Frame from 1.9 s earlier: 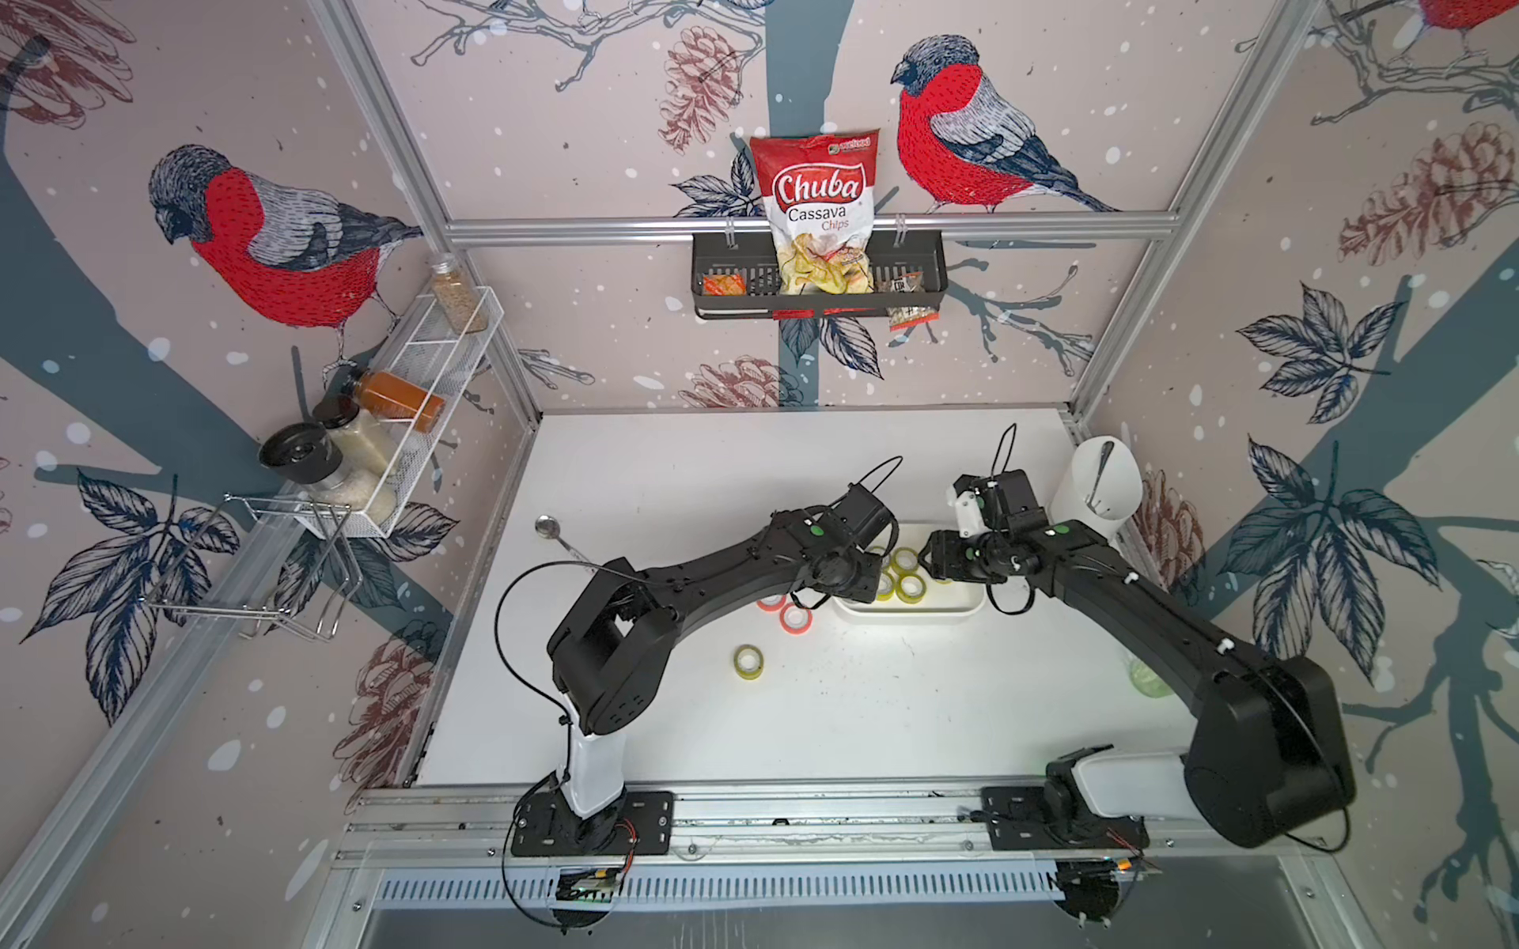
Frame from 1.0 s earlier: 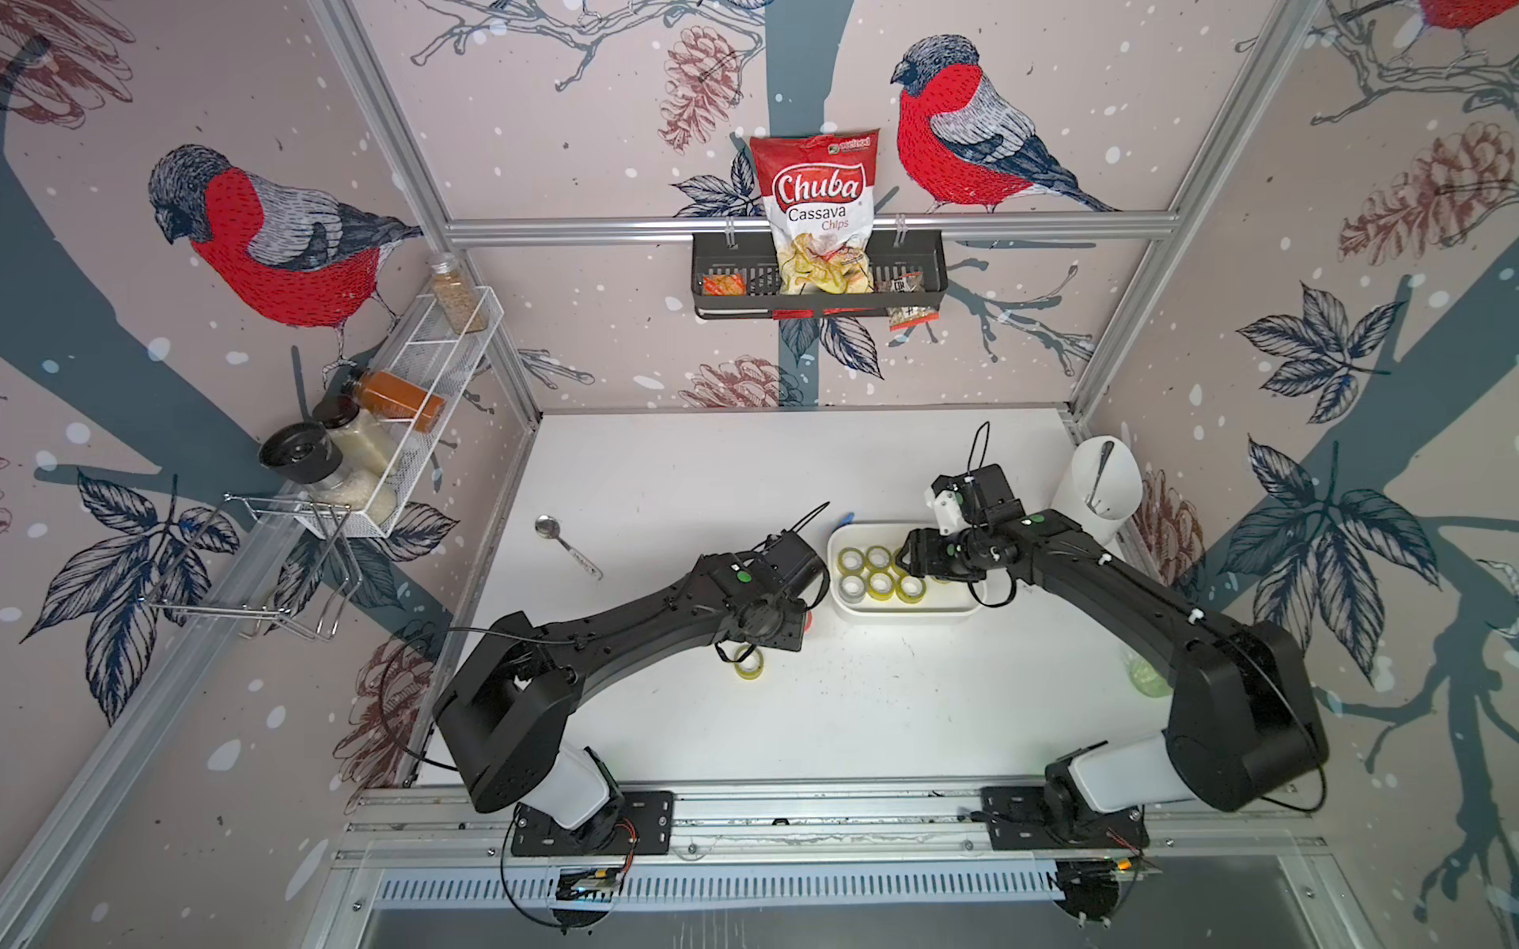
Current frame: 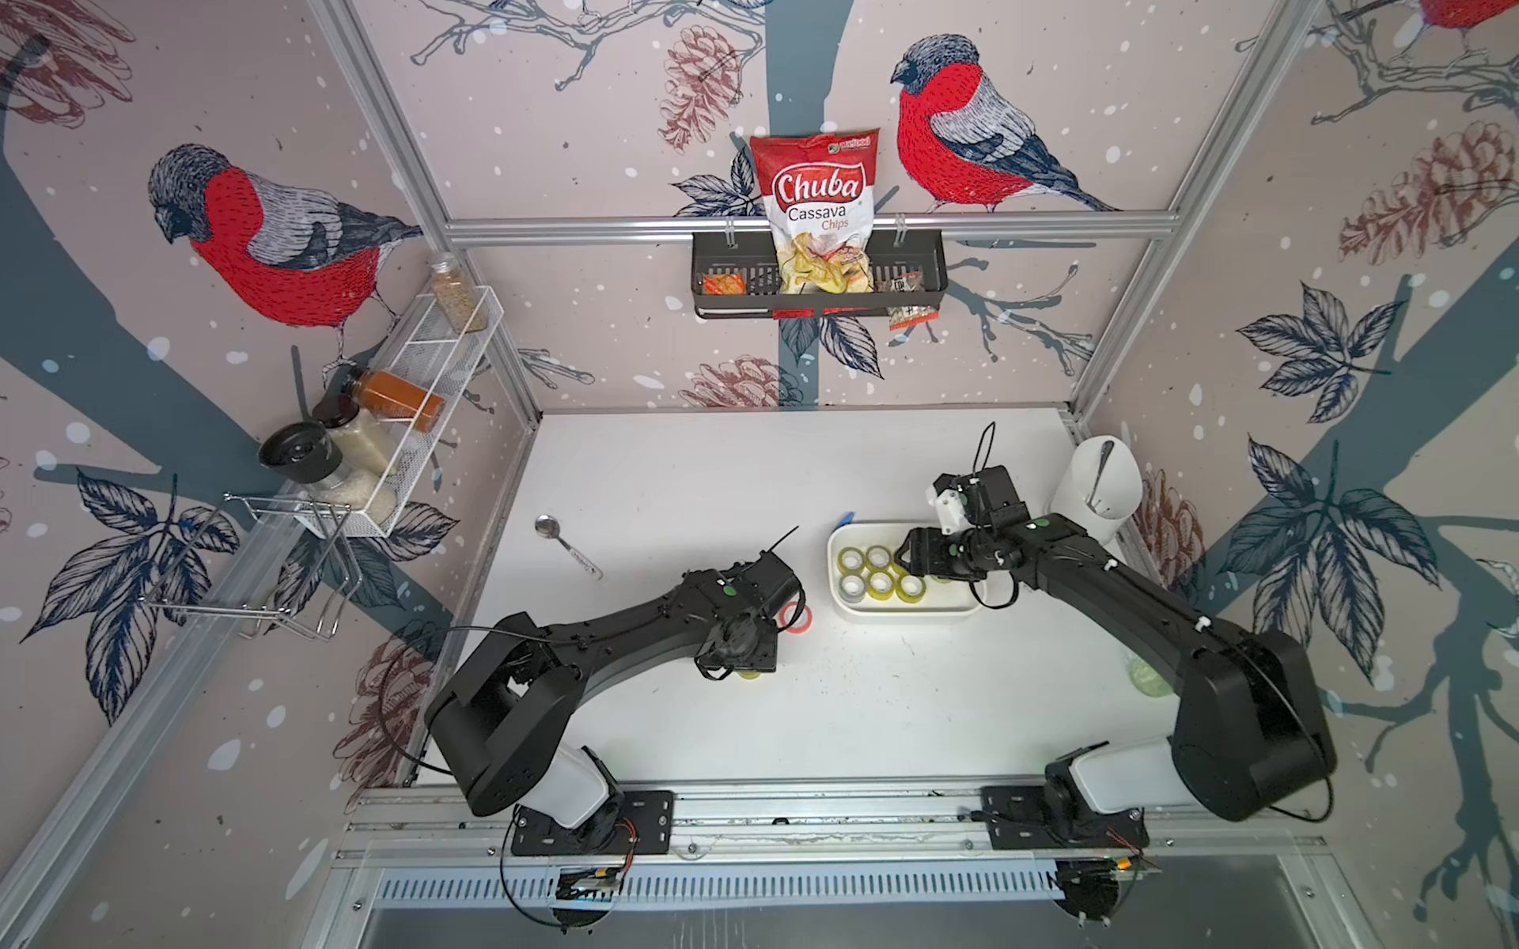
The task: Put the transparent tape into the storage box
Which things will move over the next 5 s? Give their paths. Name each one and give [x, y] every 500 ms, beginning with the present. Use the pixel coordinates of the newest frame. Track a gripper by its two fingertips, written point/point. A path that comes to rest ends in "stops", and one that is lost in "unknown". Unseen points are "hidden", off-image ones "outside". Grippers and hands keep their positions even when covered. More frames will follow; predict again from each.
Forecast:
yellowish transparent tape roll: [748, 662] hidden hidden hidden [757, 648] [757, 648] [757, 648] [757, 648] [756, 648] [752, 637] [758, 614]
robot's left gripper: [729, 656]/[764, 657] [730, 662]/[764, 664] [734, 655]/[768, 656] [725, 635]/[759, 633] [690, 655]/[725, 648] [689, 654]/[721, 647] [701, 645]/[731, 638] [707, 646]/[736, 639] [705, 646]/[733, 640] [701, 647]/[729, 640] [705, 632]/[735, 625]
robot's right gripper: [897, 558]/[930, 562] [898, 557]/[932, 561] [899, 557]/[933, 561] [892, 558]/[924, 560] [830, 603]/[856, 596] [791, 630]/[810, 630] [777, 632]/[794, 641] [760, 635]/[775, 646] [748, 635]/[760, 646] [745, 637]/[750, 641] [748, 606]/[754, 609]

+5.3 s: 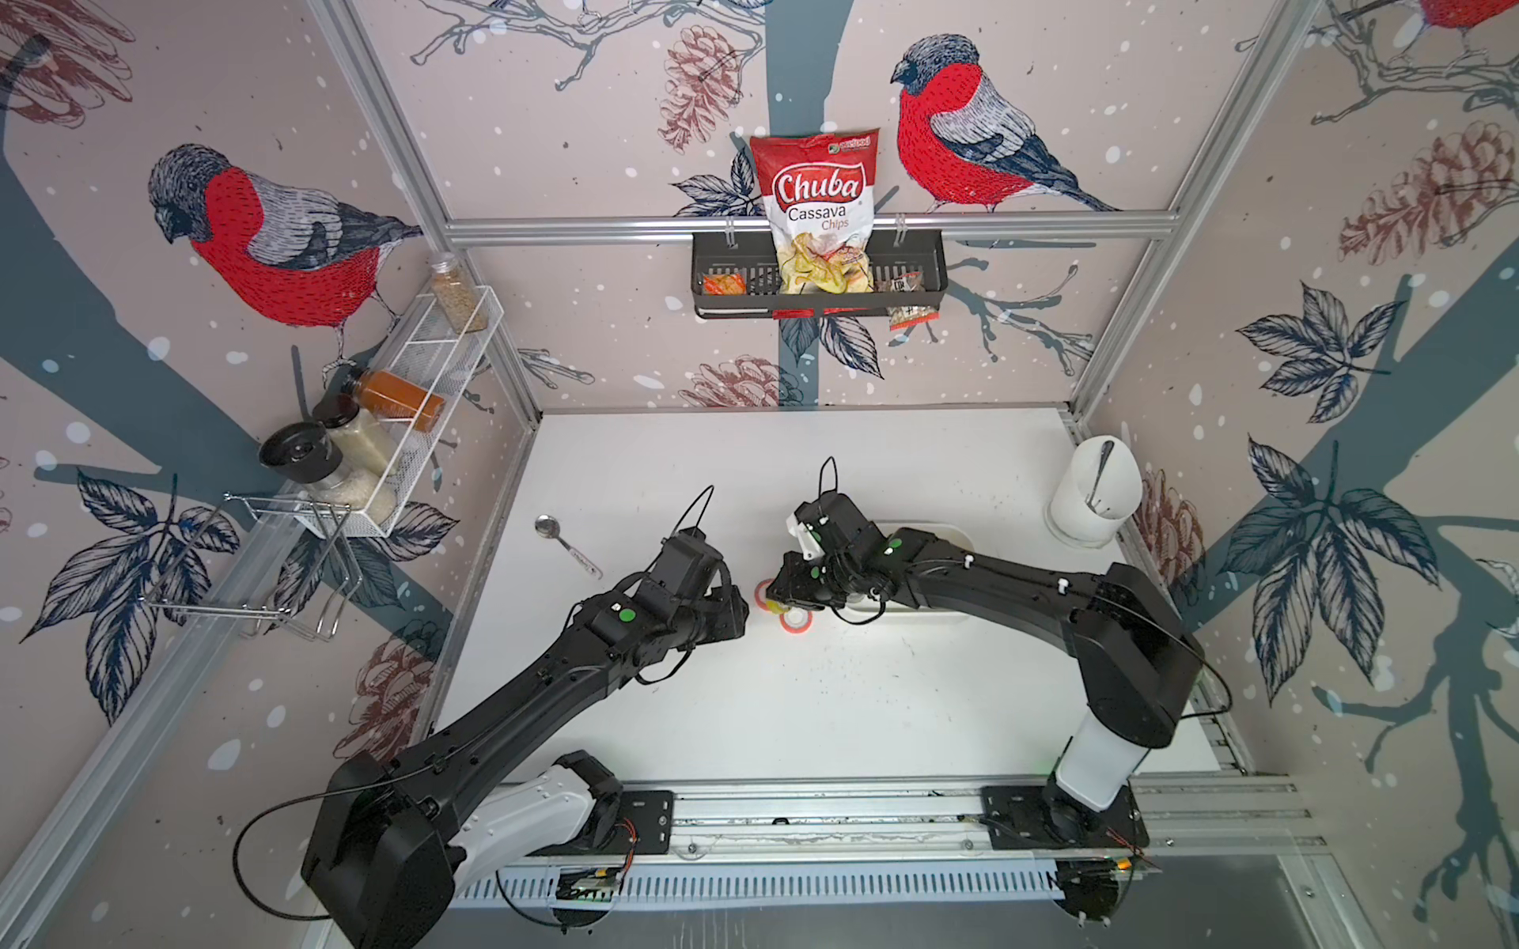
yellowish transparent tape roll: [774, 598] [826, 577] hidden [852, 558] stops
robot's left gripper: [717, 614]/[746, 609] [753, 587]/[782, 584] [781, 575]/[809, 573] [789, 576]/[817, 574] [789, 576]/[816, 574] [781, 576]/[810, 574] [754, 593]/[787, 591] stops
robot's right gripper: [768, 593]/[774, 594] [829, 572]/[836, 572] [863, 561]/[870, 561] [846, 550]/[853, 551] [841, 555]/[852, 556] [836, 538]/[853, 539] [855, 554]/[886, 553] [879, 557]/[916, 558] [896, 552]/[932, 555] [908, 551]/[942, 556] [909, 548]/[942, 554]

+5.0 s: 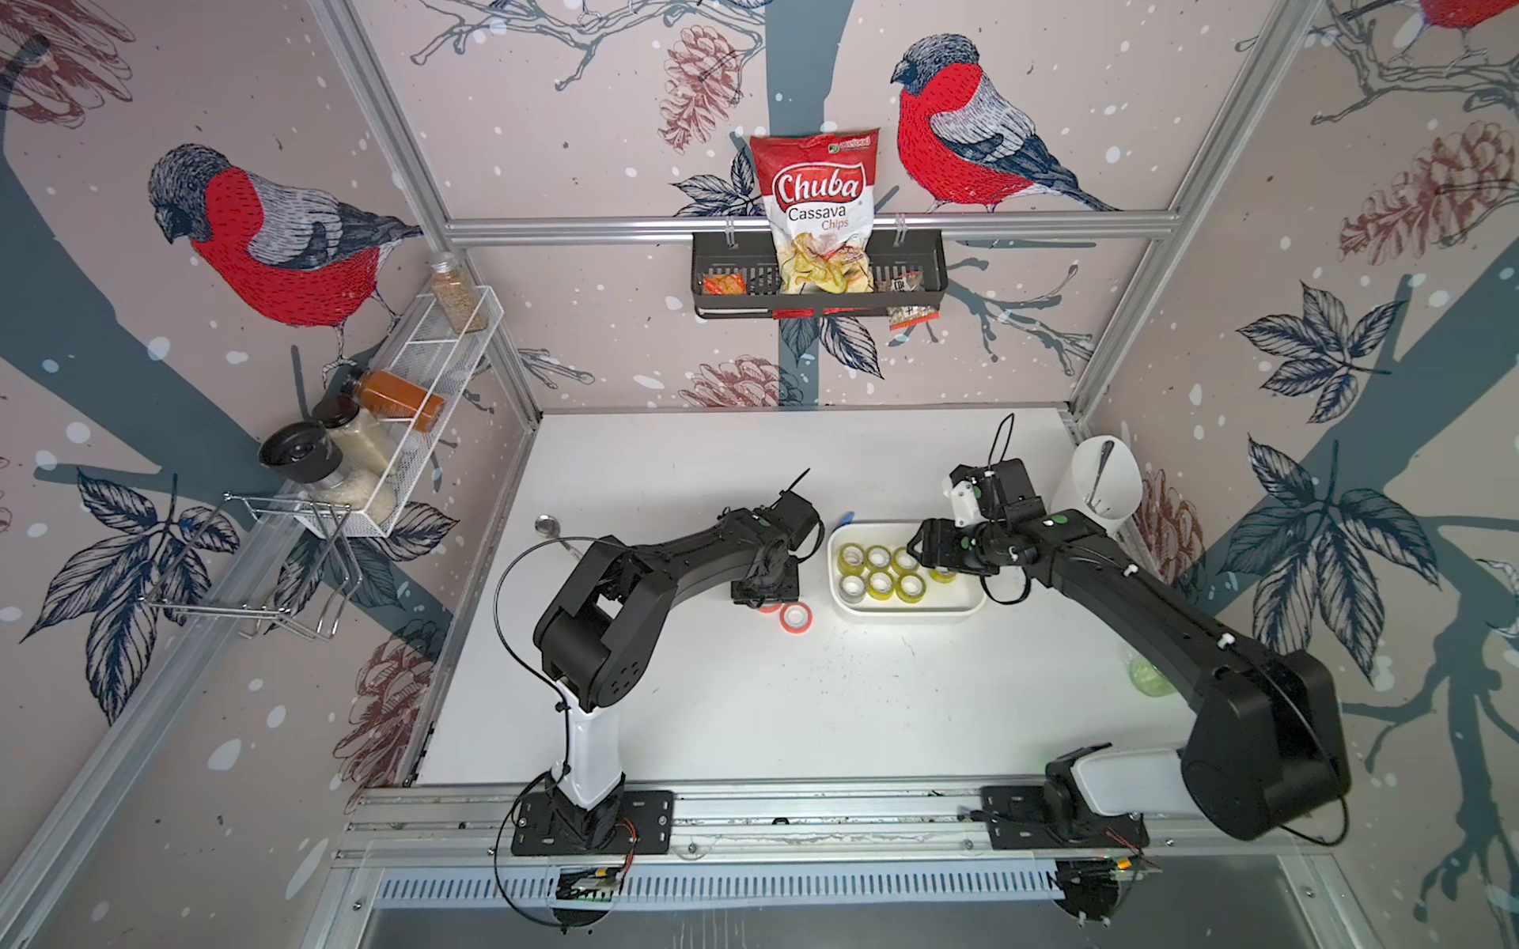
red tape roll: [771, 595] [781, 572] [816, 572] [850, 572] [885, 572] [887, 570] [889, 568] [890, 565] [890, 565] hidden hidden
robot's left gripper: [753, 593]/[783, 592] [767, 564]/[798, 563] [821, 536]/[854, 538] [872, 547]/[905, 552] [878, 564]/[910, 569] [883, 558]/[914, 563] [877, 553]/[913, 558] [874, 531]/[914, 536] [768, 547]/[804, 546] [717, 591]/[752, 588] [700, 613]/[736, 605]
robot's right gripper: [909, 548]/[942, 554] [915, 545]/[948, 552] [930, 541]/[963, 550] [940, 542]/[972, 552] [944, 543]/[976, 554] [944, 542]/[976, 554] [945, 541]/[976, 552] [938, 542]/[969, 551] [878, 561]/[907, 555] [806, 613]/[836, 591] [782, 632]/[814, 604]

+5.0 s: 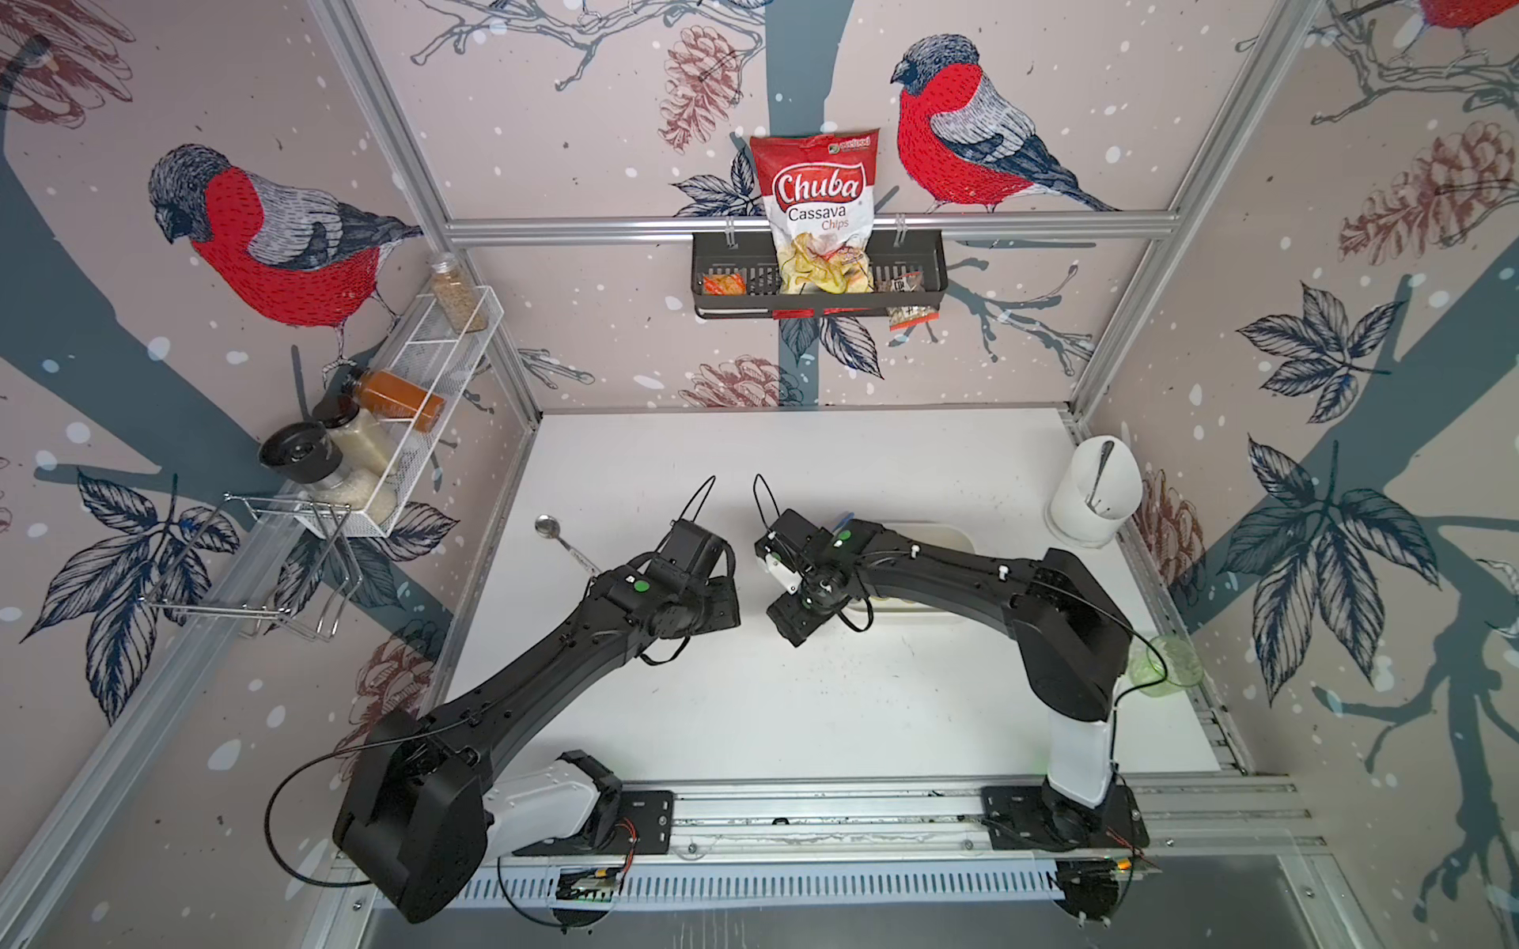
red tape roll: hidden [795, 617] [795, 617] hidden hidden [892, 558] stops
robot's left gripper: [700, 613]/[736, 605] [698, 612]/[733, 604] [693, 611]/[728, 602] [691, 611]/[726, 601] [703, 611]/[736, 601] [714, 614]/[748, 606] [720, 613]/[753, 605] [721, 610]/[755, 603] [718, 591]/[754, 584] [680, 522]/[718, 517] [607, 502]/[649, 497]
robot's right gripper: [782, 632]/[814, 604] [776, 620]/[809, 597] [778, 629]/[808, 609] [776, 609]/[801, 593] [811, 561]/[838, 552] [876, 551]/[904, 548] [883, 557]/[911, 554] [881, 561]/[910, 558] [888, 527]/[927, 524] [958, 487]/[998, 493] [1017, 505]/[1059, 517]

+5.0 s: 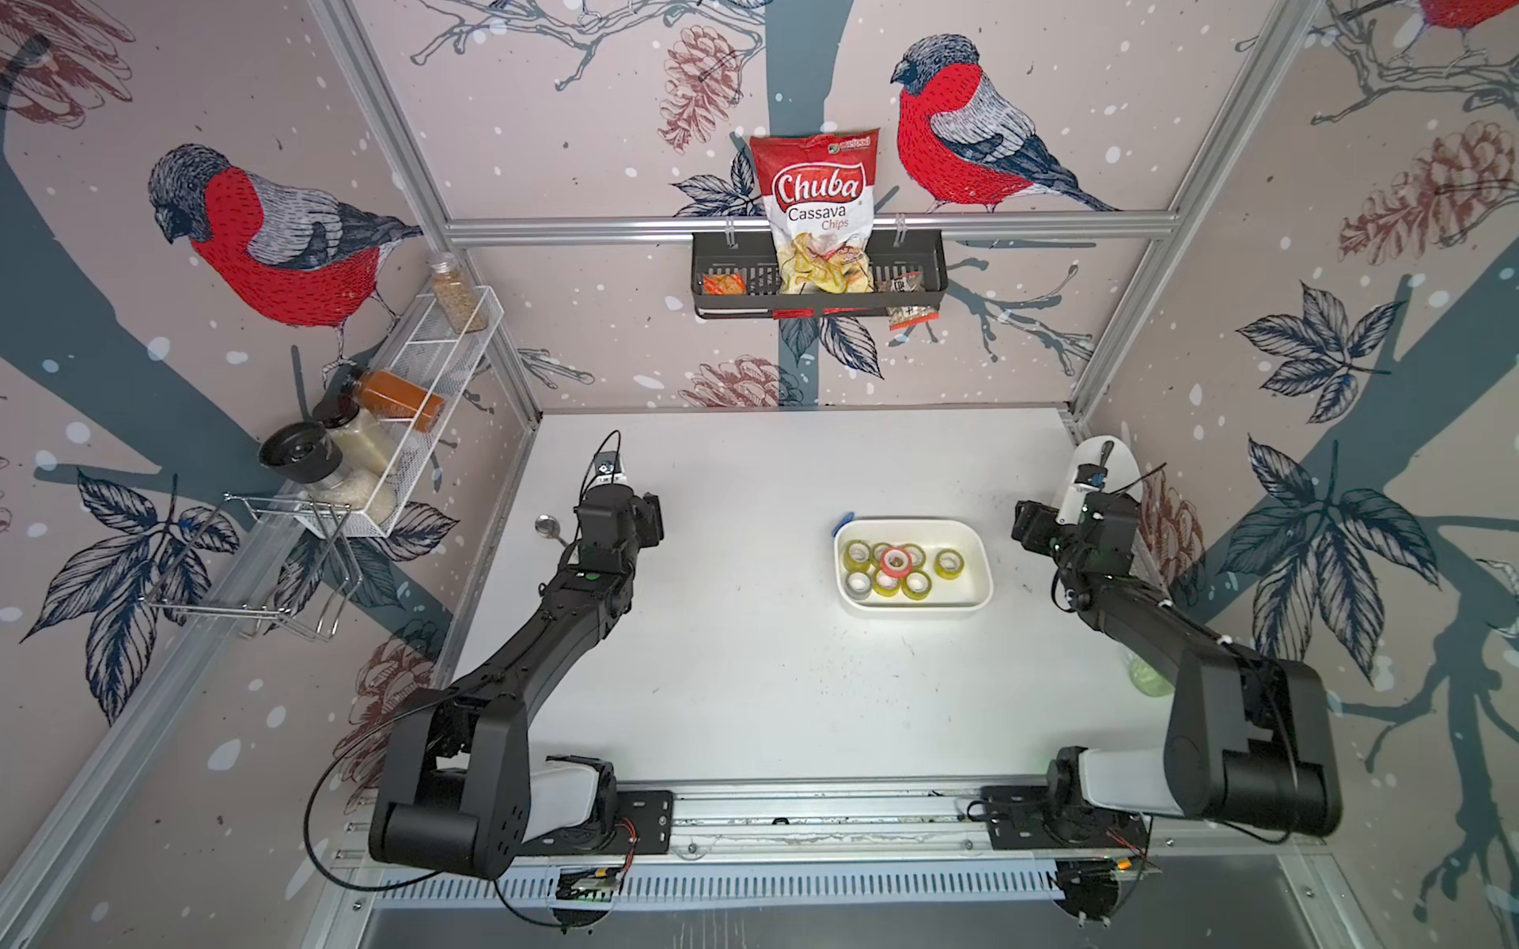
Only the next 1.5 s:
robot's left gripper: [607, 502]/[649, 497] [600, 533]/[638, 529] [595, 543]/[638, 540] [587, 537]/[641, 532]
robot's right gripper: [1017, 505]/[1059, 517] [1017, 520]/[1055, 531] [1004, 542]/[1045, 548] [1003, 526]/[1060, 535]

